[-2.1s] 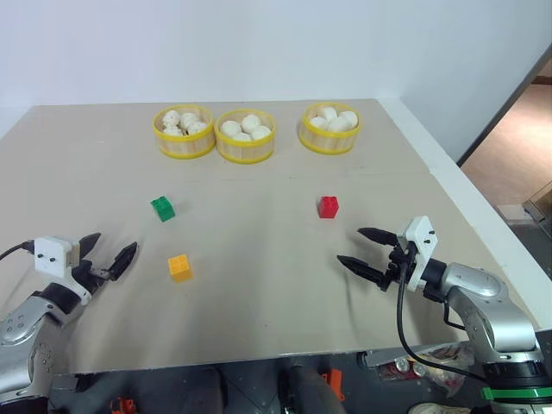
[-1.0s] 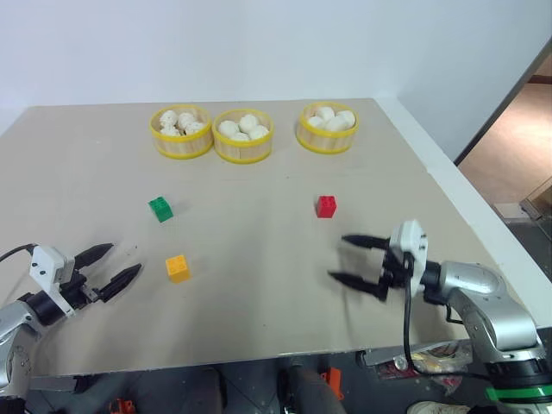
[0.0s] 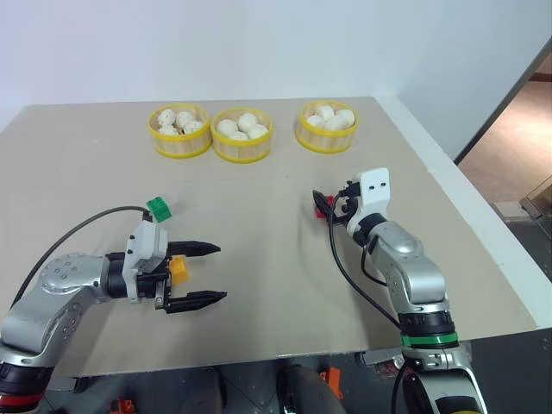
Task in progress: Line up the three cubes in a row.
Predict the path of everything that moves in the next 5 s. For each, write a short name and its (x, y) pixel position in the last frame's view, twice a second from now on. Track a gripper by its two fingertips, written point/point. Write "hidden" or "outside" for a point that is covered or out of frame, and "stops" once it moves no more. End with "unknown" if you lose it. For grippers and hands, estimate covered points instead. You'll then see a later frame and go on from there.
red cube: (326, 206) (325, 206) (325, 205) (301, 219) (280, 243) (282, 242) (287, 243) (291, 246) stops
left gripper: (221, 249)/(227, 293) (220, 235)/(231, 276) (222, 233)/(235, 274) (216, 237)/(230, 276) (206, 243)/(222, 281) (201, 245)/(219, 284) (200, 245)/(218, 283) (200, 244)/(218, 281) (156, 204)/(183, 232) (132, 182)/(158, 204) (148, 192)/(172, 212)
right gripper: (343, 190)/(313, 191) (337, 194)/(313, 196) (334, 195)/(313, 201) (303, 212)/(289, 226) (275, 233)/(270, 257) (277, 233)/(273, 255) (280, 231)/(279, 258) (280, 230)/(284, 264) (272, 200)/(274, 241) (267, 190)/(265, 233) (273, 188)/(269, 230)

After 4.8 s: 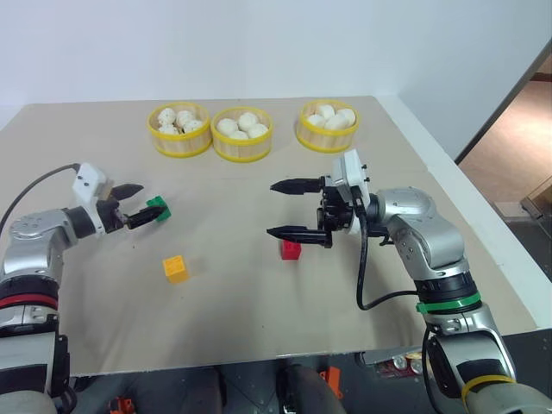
green cube: (160, 209) (160, 209) (165, 201) (171, 193) (205, 216) (237, 235) (257, 248) stops
left gripper: (144, 186)/(166, 207) (155, 200)/(180, 220) (163, 195)/(184, 212) (171, 190)/(187, 204) (206, 212)/(220, 228) (236, 230)/(249, 246) (255, 243)/(268, 259) (254, 241)/(265, 260) (256, 232)/(264, 263) (244, 219)/(255, 254) (194, 202)/(222, 227)
right gripper: (270, 187)/(267, 230) (277, 188)/(272, 230) (281, 188)/(276, 231) (285, 189)/(280, 232) (288, 191)/(283, 235) (288, 194)/(282, 237) (288, 195)/(282, 238) (288, 197)/(283, 240) (290, 200)/(285, 243) (291, 201)/(287, 243) (293, 203)/(291, 246)

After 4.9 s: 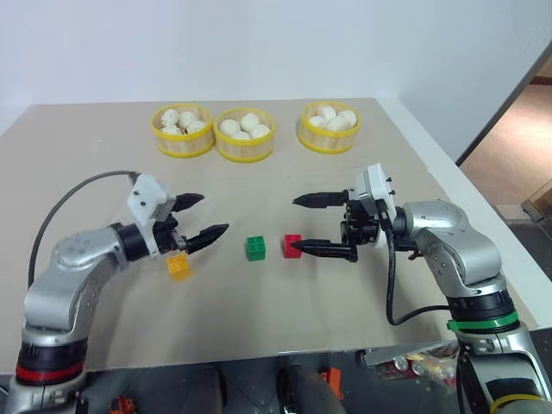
yellow cube: (177, 268) (177, 268) (179, 267) (178, 267) (176, 266) (172, 264) (169, 264) (167, 262) (166, 258) (202, 258) (224, 252)
left gripper: (204, 197)/(229, 225) (154, 225)/(193, 235) (157, 244)/(196, 252) (160, 250)/(198, 256) (163, 260)/(191, 263) (161, 260)/(188, 264) (159, 260)/(186, 264) (158, 260)/(184, 262) (156, 255)/(182, 259) (197, 251)/(213, 269) (221, 241)/(231, 265)
right gripper: (292, 202)/(290, 244) (297, 208)/(298, 254) (298, 210)/(299, 255) (299, 211)/(299, 255) (299, 212)/(299, 256) (299, 212)/(299, 257) (299, 213)/(299, 257) (298, 213)/(298, 258) (298, 213)/(298, 258) (298, 216)/(298, 260) (302, 217)/(302, 260)

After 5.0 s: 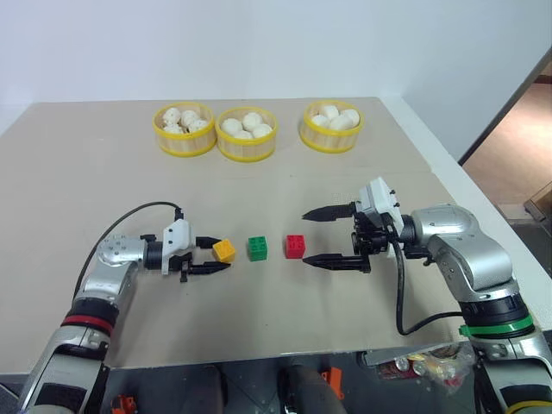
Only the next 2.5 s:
yellow cube: (224, 252) (219, 255) (214, 257) (205, 259) stops
left gripper: (221, 241)/(231, 265) (217, 244)/(225, 268) (213, 247)/(219, 272) (219, 243)/(215, 279) (207, 247)/(205, 286) (194, 212)/(202, 248)

